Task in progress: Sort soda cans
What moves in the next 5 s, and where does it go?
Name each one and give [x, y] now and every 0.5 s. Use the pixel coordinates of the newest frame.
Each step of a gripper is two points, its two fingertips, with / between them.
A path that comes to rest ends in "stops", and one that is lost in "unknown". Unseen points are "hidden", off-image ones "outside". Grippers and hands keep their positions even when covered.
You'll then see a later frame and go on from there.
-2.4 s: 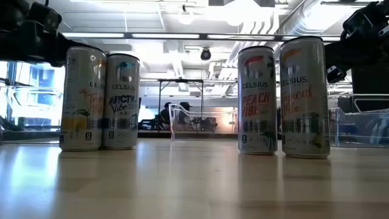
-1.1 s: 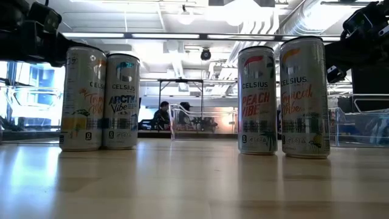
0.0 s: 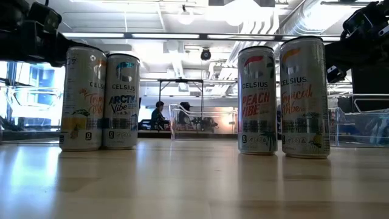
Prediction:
Celsius Arctic Vibe can: [121, 102] [121, 102] [121, 102] [121, 102] [121, 102] [121, 102] [122, 102] [123, 103] [137, 93] [184, 58] [183, 91]
Celsius Tropical Vibe can: [83, 98] [83, 98] [83, 98] [83, 98] [83, 98] [83, 98] [83, 98] [81, 98] [75, 98] stops
robot's left gripper: [104, 55]/[100, 53] [104, 42]/[101, 38] outside outside [180, 20]/[176, 3] [151, 59]/[141, 48] [138, 72]/[128, 63] [131, 82]/[118, 75] [136, 83]/[127, 77] [188, 39]/[191, 33] [186, 82]/[189, 81]

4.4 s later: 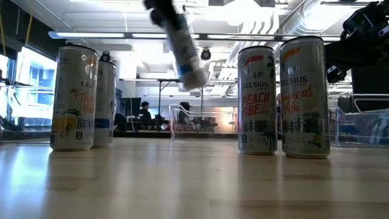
Celsius Arctic Vibe can: [184, 52] [183, 85] [183, 112] [181, 114] stops
Celsius Arctic Vibe can: [100, 104] [100, 104] [100, 104] [100, 104] [100, 104] [100, 104] [100, 104] [100, 104] [100, 104] [100, 104] [119, 92]
robot's left gripper: [182, 39]/[183, 32] [189, 73]/[193, 71] [181, 101]/[184, 102] [177, 98]/[181, 102] [176, 77]/[180, 81] [186, 36]/[190, 32] [124, 34]/[126, 30] [109, 67]/[112, 58] [107, 71]/[110, 62] [107, 84]/[105, 78] [128, 71]/[127, 66]

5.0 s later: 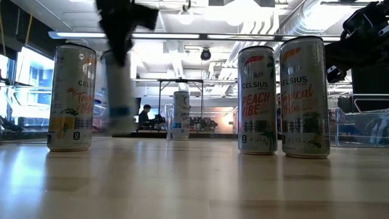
Celsius Arctic Vibe can: [119, 92] [147, 102] [159, 107] [159, 108] [158, 109] [157, 109] [166, 99] [179, 78] [179, 76] [175, 92] [175, 101]
robot's left gripper: [128, 71]/[127, 66] [163, 75]/[155, 71] [169, 88]/[157, 85] [161, 86]/[153, 87] [152, 87]/[157, 86] [151, 91]/[164, 90] [155, 91]/[162, 88] [185, 51]/[184, 49] [174, 64]/[173, 63] [174, 77]/[173, 77] [172, 87]/[171, 86]

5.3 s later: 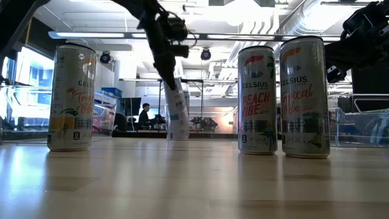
Celsius Arctic Vibe can: [176, 105] [177, 111] [178, 113] [182, 114] [182, 114] [182, 114] [178, 114] [174, 114] stops
robot's left gripper: [173, 92]/[173, 92] [174, 99]/[174, 98] [172, 100]/[173, 99] [175, 86]/[177, 86] [196, 79]/[200, 79] [197, 105]/[199, 108] [194, 106]/[194, 109] [190, 101]/[190, 105] [226, 36]/[227, 34] outside outside
robot's right gripper: [314, 53]/[314, 53] [314, 53]/[314, 53] [314, 53]/[314, 53] [314, 53]/[314, 53] [314, 53]/[314, 53] [314, 53]/[314, 53] [314, 53]/[314, 53] [314, 53]/[314, 53] [314, 53]/[314, 53] [314, 53]/[314, 53] [311, 35]/[311, 35]

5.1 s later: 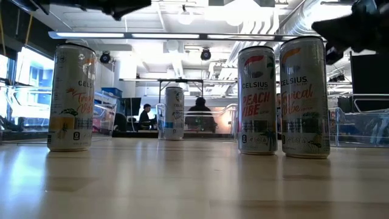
Celsius Peach Vibe can: [257, 100] [257, 100] [257, 100] [257, 100] [257, 100] [257, 100] [257, 100] [258, 100] [258, 100] [256, 88] [256, 44]
robot's left gripper: [152, 4]/[152, 3] [132, 1]/[132, 1] [127, 9]/[127, 8] [124, 18]/[124, 18] [124, 21]/[124, 21] stops
robot's right gripper: [310, 25]/[310, 25] outside outside/[245, 0] [227, 11]/[231, 33] [234, 52]/[241, 63] [236, 41]/[242, 52] [253, 46]/[253, 56] [246, 48]/[248, 59] [249, 53]/[251, 66] [247, 63]/[249, 70] [247, 12]/[253, 16]

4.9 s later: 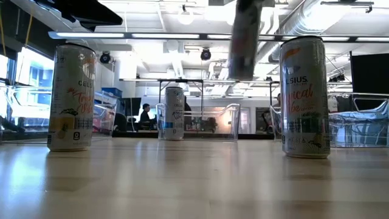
Celsius Peach Vibe can: [246, 37] [295, 72] [327, 100] [334, 108] [333, 109] [333, 110] [333, 111] [344, 112] stops
robot's left gripper: [123, 22]/[123, 22] [123, 27]/[123, 27] [124, 28]/[124, 28] [124, 29]/[124, 29] [123, 32]/[123, 32] stops
robot's right gripper: [243, 14]/[249, 18] [283, 46]/[290, 46] [317, 86]/[325, 84] [314, 89]/[323, 86] [317, 86]/[328, 84] [321, 85]/[334, 85] [322, 90]/[335, 89] [324, 88]/[342, 86] [291, 36]/[302, 47] outside outside

